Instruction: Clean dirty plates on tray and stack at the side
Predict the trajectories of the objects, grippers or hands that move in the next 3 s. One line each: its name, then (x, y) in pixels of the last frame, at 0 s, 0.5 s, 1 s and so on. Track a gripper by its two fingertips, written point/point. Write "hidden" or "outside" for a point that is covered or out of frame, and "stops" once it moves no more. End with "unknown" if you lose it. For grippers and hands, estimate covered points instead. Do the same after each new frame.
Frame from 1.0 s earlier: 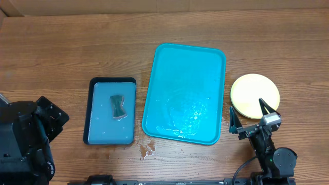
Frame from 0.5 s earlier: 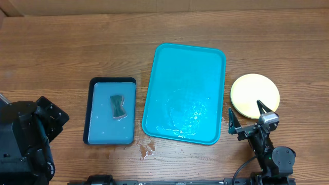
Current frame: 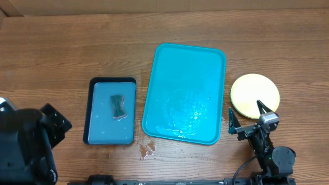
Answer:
robot's left gripper: (13, 137)/(48, 108) (61, 91)/(94, 84) (84, 102)/(114, 103) (92, 105)/(120, 105) (96, 109)/(122, 108) stops

